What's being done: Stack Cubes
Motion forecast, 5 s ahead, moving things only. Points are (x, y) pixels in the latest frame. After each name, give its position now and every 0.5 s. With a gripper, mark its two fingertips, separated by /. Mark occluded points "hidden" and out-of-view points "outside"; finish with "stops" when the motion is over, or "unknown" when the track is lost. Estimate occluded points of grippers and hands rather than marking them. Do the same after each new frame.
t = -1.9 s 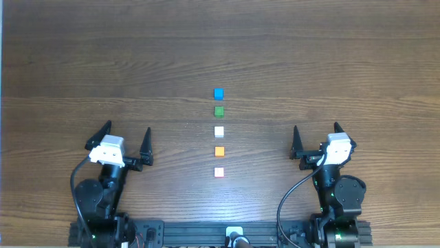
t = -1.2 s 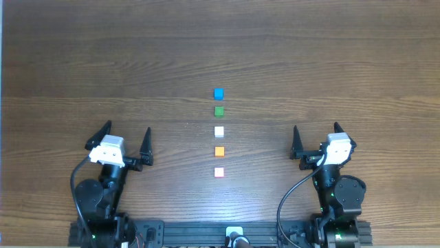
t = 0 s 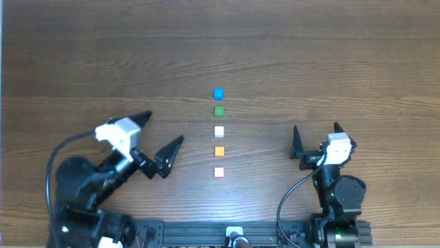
robot's left gripper: (153, 113)/(181, 136) (203, 151)/(231, 156) (200, 179)/(231, 175) (197, 176)/(226, 172) (206, 170)/(236, 171) (207, 173)/(234, 174) (207, 172)/(229, 173) (212, 174)/(226, 174) (216, 174)/(222, 174) (217, 161)/(224, 160) (218, 130)/(225, 129)

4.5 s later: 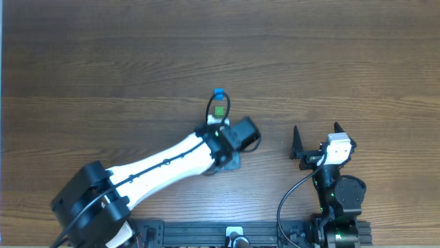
robot's left gripper: (217, 161)/(224, 160) (218, 130)/(225, 129) stops

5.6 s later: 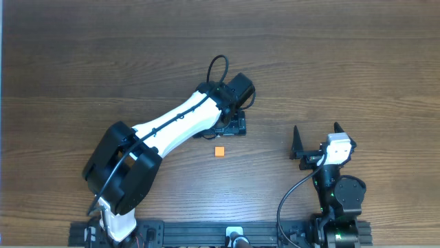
robot's left gripper: (205, 132)/(235, 130) (211, 148)/(242, 150) (211, 152)/(240, 152) (214, 154)/(229, 153) (218, 154)/(225, 154) (218, 147)/(224, 146) (215, 125)/(221, 124) (215, 125)/(222, 125) stops

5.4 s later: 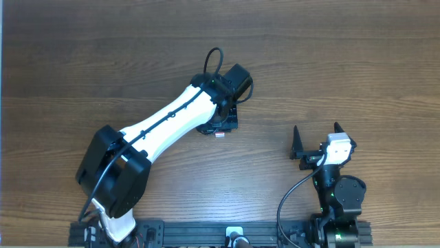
robot's left gripper: (216, 128)/(223, 128) (212, 129)/(226, 128) (208, 121)/(240, 118) (163, 63)/(195, 47) (101, 76)/(136, 67) (93, 113)/(131, 113) (106, 120)/(142, 124) (113, 124)/(147, 128) stops
robot's right gripper: (297, 127)/(334, 123) (297, 127)/(334, 123) (297, 127)/(334, 123) (297, 127)/(334, 123) (297, 127)/(333, 123) (297, 127)/(333, 123) (297, 127)/(333, 123) (297, 127)/(333, 123) (297, 127)/(333, 123) (300, 123)/(338, 119) (313, 114)/(358, 110)

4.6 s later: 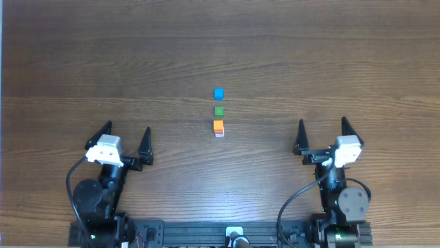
robot's right gripper: (302, 121)/(342, 117) (315, 107)/(363, 102) (287, 47)/(326, 44) (226, 63)/(259, 61) (206, 95)/(237, 94) (207, 106)/(237, 105) (210, 110)/(234, 109) (217, 110)/(225, 110) (218, 110)/(223, 110) (217, 107)/(222, 107) (221, 103)/(226, 103)

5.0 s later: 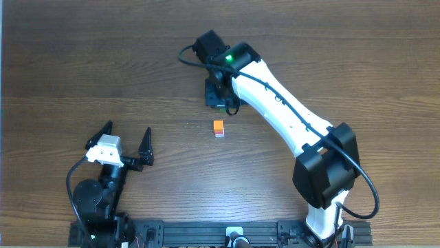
green cube: (223, 108) (216, 121) stops
robot's right gripper: (221, 103)/(226, 103) (215, 118)/(219, 118) (216, 117)/(221, 117) (218, 119)/(223, 119) (217, 118)/(222, 118) (217, 118)/(222, 118) (217, 119)/(222, 119) (216, 120)/(221, 119) (215, 120)/(222, 120) (214, 120)/(224, 120) (206, 119)/(231, 119)

